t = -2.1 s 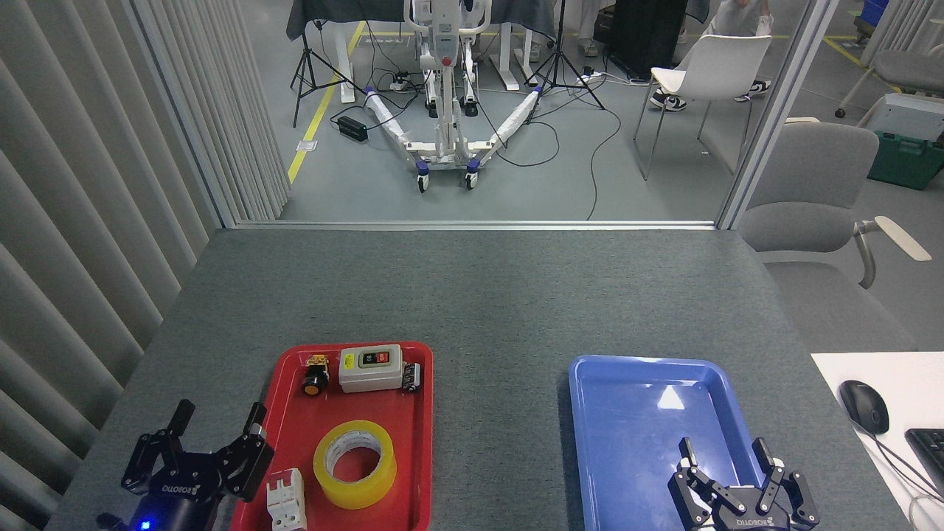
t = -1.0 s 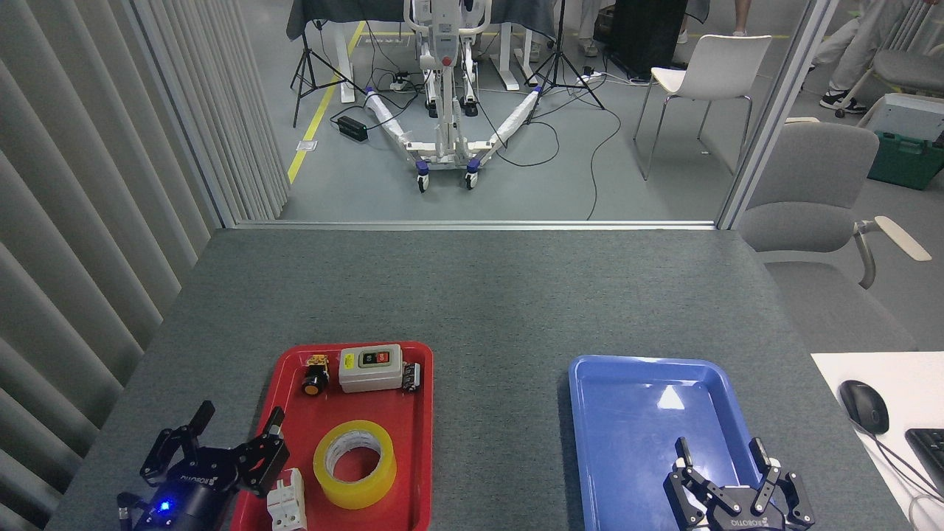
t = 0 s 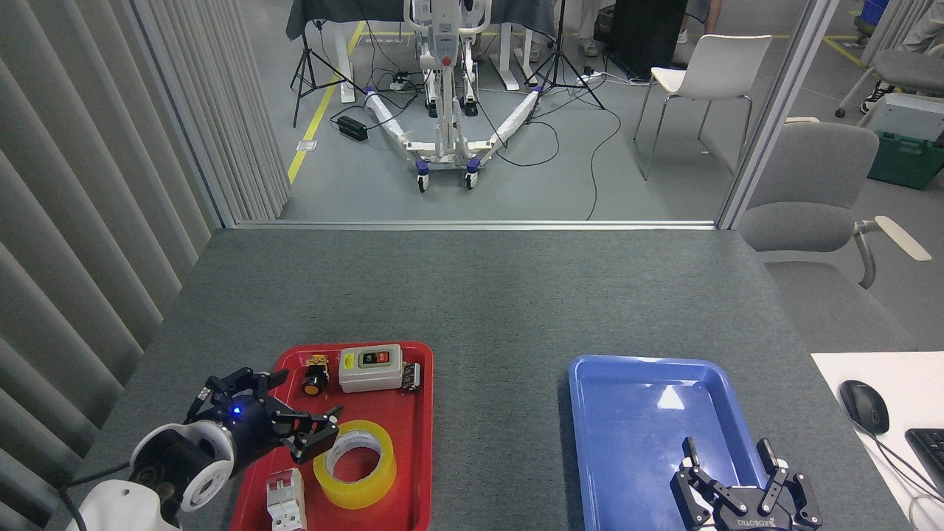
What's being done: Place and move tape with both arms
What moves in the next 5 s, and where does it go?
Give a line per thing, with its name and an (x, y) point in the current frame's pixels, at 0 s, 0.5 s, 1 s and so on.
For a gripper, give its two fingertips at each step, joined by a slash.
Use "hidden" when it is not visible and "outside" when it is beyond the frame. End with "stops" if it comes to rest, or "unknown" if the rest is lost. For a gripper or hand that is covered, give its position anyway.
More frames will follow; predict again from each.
yellow tape roll: (356, 463) (356, 463) (356, 463) (356, 463) (356, 463) (380, 450) (447, 424) (522, 417) (549, 438) (576, 455) (608, 474)
robot's left gripper: (291, 377)/(340, 408) (313, 407)/(353, 431) (328, 416)/(361, 434) (320, 422)/(351, 439) (321, 434)/(339, 445) (363, 443)/(363, 443) (435, 367)/(435, 367) (517, 399)/(517, 399) (532, 407)/(532, 407) (559, 417)/(559, 417) (593, 437)/(593, 437)
robot's right gripper: (759, 439)/(690, 438) (758, 435)/(688, 435) (755, 437)/(686, 437) (753, 439)/(683, 439) (754, 440)/(685, 439) (754, 440)/(684, 440) (754, 442)/(685, 441) (749, 445)/(681, 452) (716, 469)/(665, 511) (633, 473)/(591, 530) (607, 478)/outside

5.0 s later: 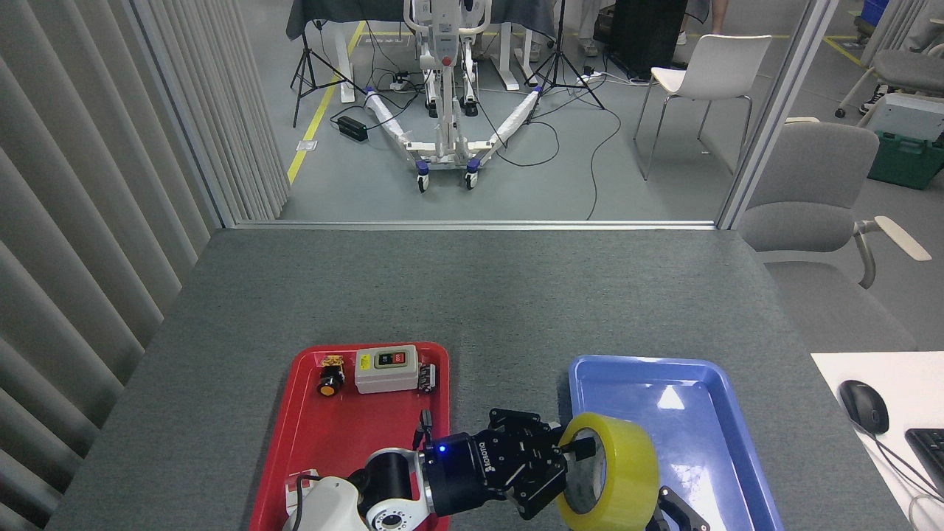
yellow tape roll: (608, 473) (634, 507) (634, 507) (633, 503) (630, 506) (638, 500) (671, 491) (698, 491) (732, 441) (732, 424) (704, 438)
robot's left gripper: (592, 437)/(592, 437) (618, 471)/(618, 471) (616, 472)/(616, 472) (613, 475)/(613, 475) (611, 478)/(611, 478) (599, 459)/(622, 496) (584, 448)/(617, 504) (364, 353)/(407, 359) (235, 378)/(301, 389) (193, 411)/(265, 418) (188, 419)/(260, 425)
robot's right gripper: (607, 478)/outside (617, 485)/outside (638, 500)/outside (653, 496)/outside (635, 501)/outside (618, 509)/outside (644, 505)/(629, 522) (669, 502)/(659, 512) (706, 432)/(706, 432) (709, 442)/(709, 442) (671, 446)/(671, 446)

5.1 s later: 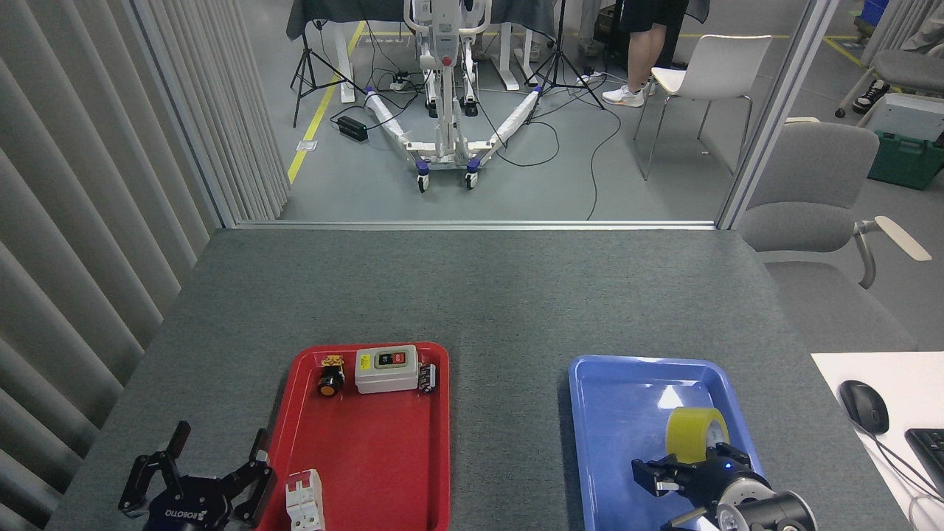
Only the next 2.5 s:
robot's left gripper: (188, 420)/(260, 426) (189, 420)/(261, 427) (194, 427)/(265, 430) (216, 417)/(280, 418) (220, 413)/(283, 413) (237, 395)/(298, 396)
robot's right gripper: (668, 448)/(668, 448) (689, 452)/(660, 456) (693, 452)/(658, 457) (722, 428)/(660, 432) (742, 417)/(675, 416) (743, 433)/(675, 427)

